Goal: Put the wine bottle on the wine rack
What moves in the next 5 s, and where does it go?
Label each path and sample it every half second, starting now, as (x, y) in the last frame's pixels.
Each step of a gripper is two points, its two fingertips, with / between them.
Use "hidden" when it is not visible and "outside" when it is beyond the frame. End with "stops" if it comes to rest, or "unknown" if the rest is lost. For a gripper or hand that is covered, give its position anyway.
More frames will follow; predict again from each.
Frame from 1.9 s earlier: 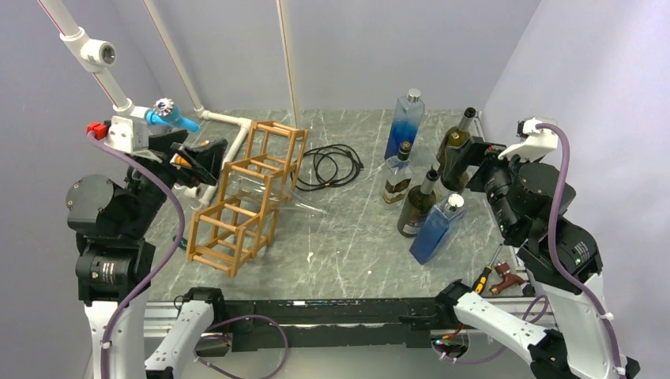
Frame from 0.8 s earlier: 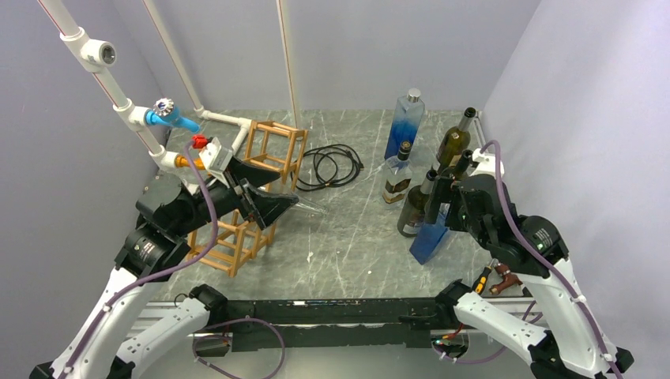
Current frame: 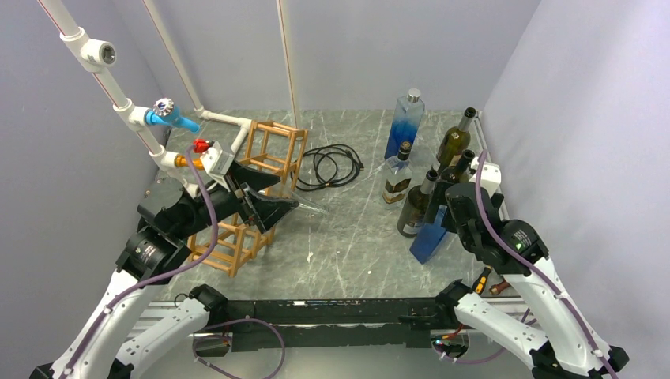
blue square glass bottle: (437, 229) (437, 228) (433, 228) (414, 231) (384, 235) (370, 233) (364, 228) (363, 224) (362, 223) (360, 225) (357, 228)
robot's left gripper: (280, 178)/(298, 200) (282, 178)/(300, 200) (285, 178)/(302, 200) (287, 177)/(306, 196) (300, 183)/(317, 201) (321, 198)/(339, 215) (342, 207)/(367, 231) (348, 208)/(372, 232) (360, 199)/(382, 225) (371, 203)/(385, 227) (370, 208)/(380, 230)
robot's right gripper: (432, 206)/(469, 215) (431, 200)/(467, 210) (427, 205)/(458, 210) (408, 209)/(437, 208) (380, 203)/(406, 202) (372, 198)/(397, 202) (374, 195)/(398, 204) (373, 196)/(397, 205) (370, 199)/(393, 208) (368, 203)/(391, 212) (366, 209)/(388, 216)

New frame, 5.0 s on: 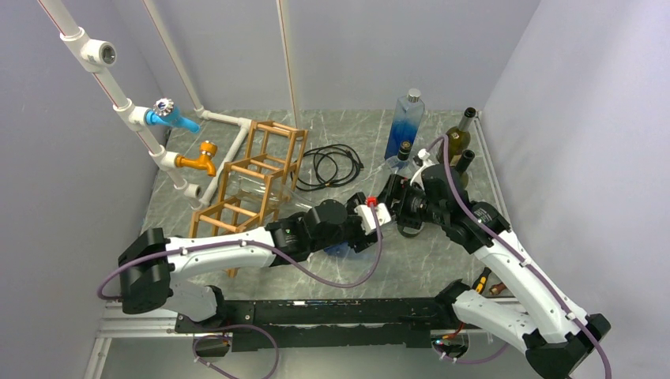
blue square glass bottle: (357, 228) (354, 234) (342, 242) (322, 264) stops
robot's left gripper: (369, 209)/(379, 231) (361, 216)/(368, 239) (352, 220)/(355, 244) (346, 253)/(345, 274) (348, 254)/(349, 285) (355, 228)/(358, 264) (297, 180)/(317, 218) (239, 143)/(278, 165) (226, 149)/(267, 166) (209, 146)/(251, 159) (212, 146)/(254, 160)
robot's right gripper: (366, 211)/(387, 217) (366, 205)/(391, 201) (376, 198)/(405, 191) (392, 197)/(423, 188) (400, 195)/(433, 185) (394, 202)/(425, 189) (356, 205)/(379, 186) (303, 277)/(311, 243) (305, 285)/(308, 252) (305, 281)/(307, 250) (304, 274)/(308, 252)

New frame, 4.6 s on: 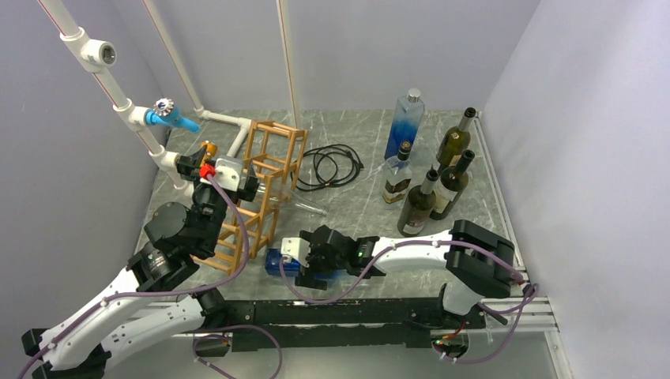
blue square glass bottle: (320, 267) (324, 265) (329, 262) (324, 255) (315, 245) (308, 242) (299, 243) stops
robot's left gripper: (209, 146)/(251, 159) (214, 146)/(255, 160) (209, 148)/(251, 160) (194, 148)/(238, 156) (186, 150)/(231, 157) (187, 152)/(231, 159) (182, 152)/(227, 159) (181, 152)/(226, 158) (187, 152)/(230, 159) (191, 151)/(235, 159) (193, 151)/(237, 159)
robot's right gripper: (305, 281)/(308, 251) (305, 274)/(309, 252) (312, 269)/(318, 248) (309, 261)/(315, 240) (297, 248)/(304, 228) (287, 246)/(292, 226) (279, 245)/(287, 227) (279, 255)/(290, 227) (287, 259)/(299, 229) (313, 270)/(325, 241) (322, 264)/(331, 244)

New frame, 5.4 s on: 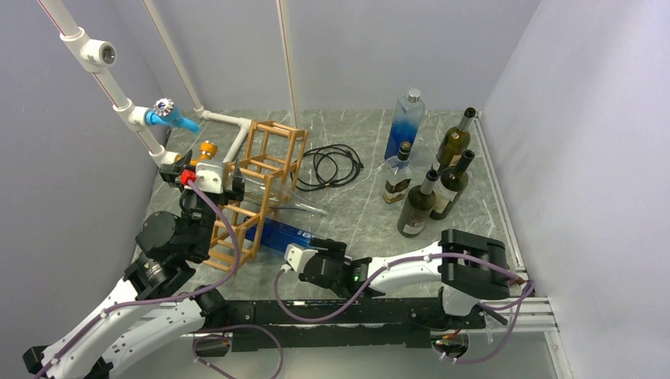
blue square glass bottle: (296, 244) (280, 236) (274, 234) (264, 230) stops
robot's left gripper: (193, 151)/(237, 159) (191, 151)/(236, 159) (191, 151)/(235, 159) (191, 151)/(235, 159) (191, 151)/(235, 159) (193, 151)/(237, 159) (195, 150)/(238, 159) (198, 150)/(241, 159) (212, 150)/(254, 161) (222, 151)/(261, 165) (227, 150)/(266, 165)
robot's right gripper: (320, 260)/(327, 241) (304, 254)/(309, 235) (299, 252)/(305, 234) (288, 248)/(293, 230) (283, 247)/(288, 229) (277, 255)/(286, 224) (285, 241)/(302, 208) (346, 153)/(382, 140) (390, 107)/(426, 105) (404, 96)/(438, 94) (397, 108)/(427, 101)

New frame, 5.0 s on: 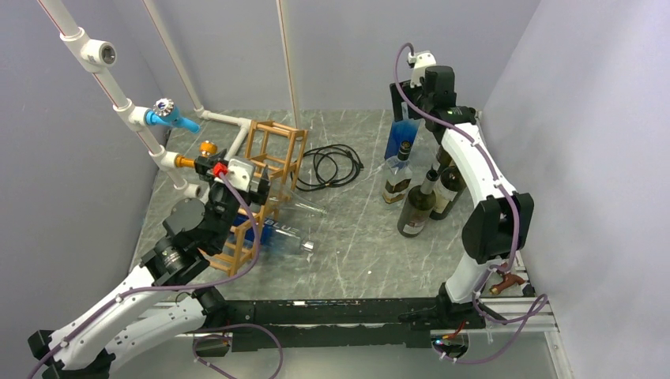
blue square glass bottle: (404, 129) (402, 128) (397, 129) (377, 134) (347, 146) (348, 182) (355, 209) (354, 225) (352, 236) (347, 237) (341, 238)
robot's left gripper: (228, 150)/(267, 165) (237, 150)/(274, 166) (235, 150)/(273, 165) (232, 150)/(270, 165) (237, 151)/(274, 169) (256, 155)/(289, 178) (296, 181)/(321, 201) (325, 206)/(345, 233) (335, 222)/(356, 250) (329, 227)/(350, 253) (332, 232)/(346, 251)
robot's right gripper: (396, 109)/(425, 101) (395, 108)/(414, 103) (391, 107)/(410, 103) (369, 103)/(388, 98) (338, 112)/(358, 106) (342, 155)/(364, 148) (351, 183)/(372, 178) (357, 199)/(376, 195) (358, 210)/(375, 207) (354, 214)/(371, 212) (351, 216)/(367, 214)

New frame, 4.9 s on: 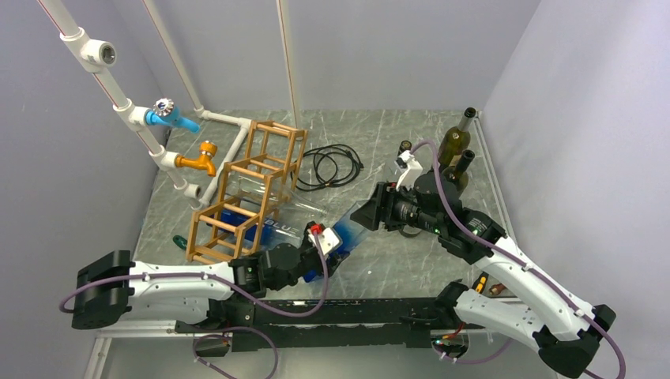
blue square glass bottle: (342, 238) (333, 241) (321, 236) (318, 238) (315, 243) (315, 250) (315, 257) (313, 267) (327, 274) (344, 263) (358, 259)
robot's left gripper: (333, 232)/(347, 250) (328, 234)/(339, 253) (311, 241)/(321, 259) (315, 238)/(323, 253) (315, 244)/(321, 256) (316, 250)/(321, 261) (316, 257)/(319, 268) (316, 266)/(320, 279) (314, 253)/(322, 273) (295, 196)/(313, 223) (237, 132)/(272, 157)
robot's right gripper: (352, 215)/(368, 213) (351, 218)/(371, 206) (355, 216)/(377, 195) (361, 219)/(375, 182) (352, 237)/(347, 195) (347, 250)/(329, 218) (348, 248)/(324, 224) (341, 248)/(323, 232) (350, 254)/(334, 240) (374, 261)/(366, 240) (384, 265)/(384, 242)

